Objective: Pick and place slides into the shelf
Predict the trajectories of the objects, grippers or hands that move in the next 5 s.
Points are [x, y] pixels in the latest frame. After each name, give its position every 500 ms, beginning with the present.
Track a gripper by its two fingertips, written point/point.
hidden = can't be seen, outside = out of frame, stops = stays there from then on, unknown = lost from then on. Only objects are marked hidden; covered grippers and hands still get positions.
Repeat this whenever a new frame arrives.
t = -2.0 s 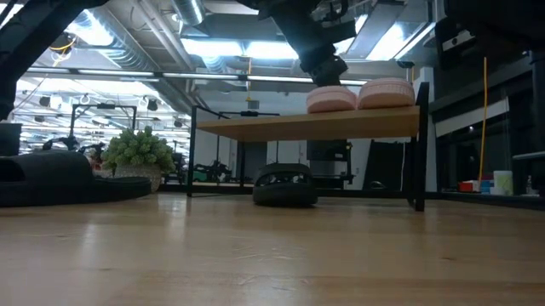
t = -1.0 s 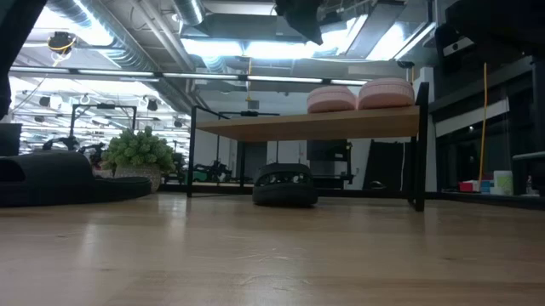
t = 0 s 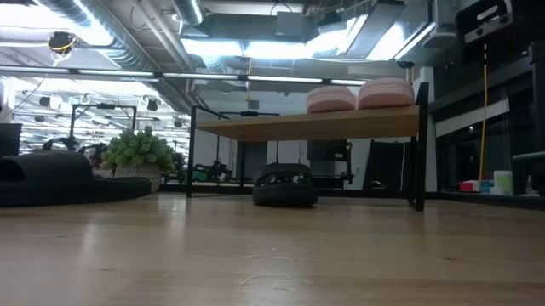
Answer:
robot's left gripper: outside [232, 17]/[228, 10] [208, 31]/[200, 22] [193, 20]/[183, 9] [192, 19]/[182, 8] [137, 36]/[117, 26] [16, 78]/outside outside outside outside outside
robot's right gripper: outside outside outside outside outside outside outside [476, 4]/[473, 6] [467, 11]/[464, 13] stops

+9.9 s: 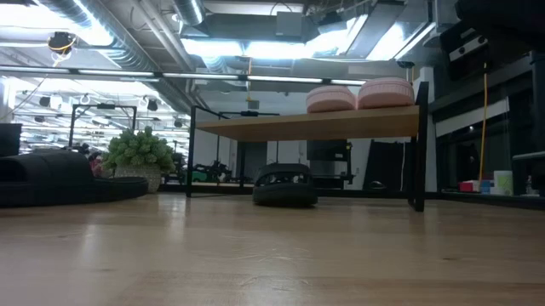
black slide sandal: [55, 179] [53, 177] [48, 172] [78, 105] [177, 80] [233, 55] [250, 77] [258, 85] [267, 93] [273, 99] [274, 102]
robot's left gripper: outside outside outside [5, 88]/[2, 89] [133, 63]/[132, 65] [197, 38]/[197, 40] [223, 63]/[223, 64] [247, 77]/[247, 79] [261, 87]/[262, 88] [259, 88]/[259, 89] [259, 91]/[259, 92]

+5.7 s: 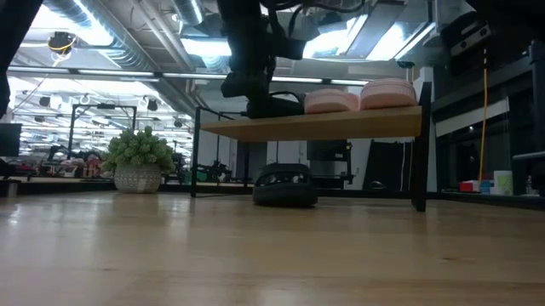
robot's left gripper: [265, 109]/[265, 111] [266, 106]/[264, 113] [267, 93]/[264, 100] [268, 79]/[264, 86] [266, 39]/[262, 44] [270, 18]/[265, 15] [284, 55]/[279, 55] [296, 94]/[294, 95] [306, 116]/[302, 120] [308, 131]/[304, 138] [292, 142]/[287, 150]
robot's right gripper: outside outside outside outside outside outside outside outside [476, 3]/[473, 6] stops

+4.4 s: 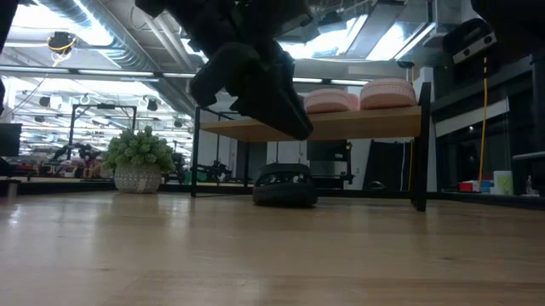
black slide sandal: [285, 185] [285, 185] [285, 185] [286, 185] [288, 185] [286, 186] [265, 153] [242, 112] [232, 75] [223, 39] [216, 17]
robot's left gripper: [308, 131]/[304, 138] [292, 141]/[288, 149] [282, 167]/[278, 176] [278, 185]/[275, 196] [283, 194]/[281, 205] [279, 198]/[279, 200] [255, 185]/[253, 187] [217, 80]/[216, 81] outside outside outside

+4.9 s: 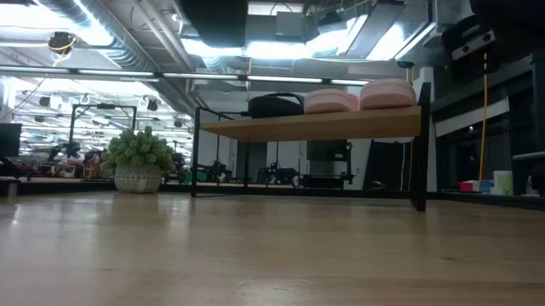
black slide sandal: [215, 10] [224, 43] [233, 76] [241, 82] [236, 92] [235, 96] [235, 99] [234, 100] [234, 101] [236, 103] [237, 105]
robot's left gripper: outside [212, 27]/[211, 27] [218, 60]/[218, 60] [225, 71]/[224, 71] [221, 80]/[220, 80] [217, 92]/[217, 93] [219, 91]/[218, 91] [219, 92]/[218, 92] [221, 91]/[215, 94] [225, 98]/[217, 104] [231, 93]/[223, 99]
robot's right gripper: [476, 8]/[473, 11] [475, 11]/[472, 13] [471, 6]/[468, 9] [443, 18]/[441, 20] [413, 34]/[411, 36] stops

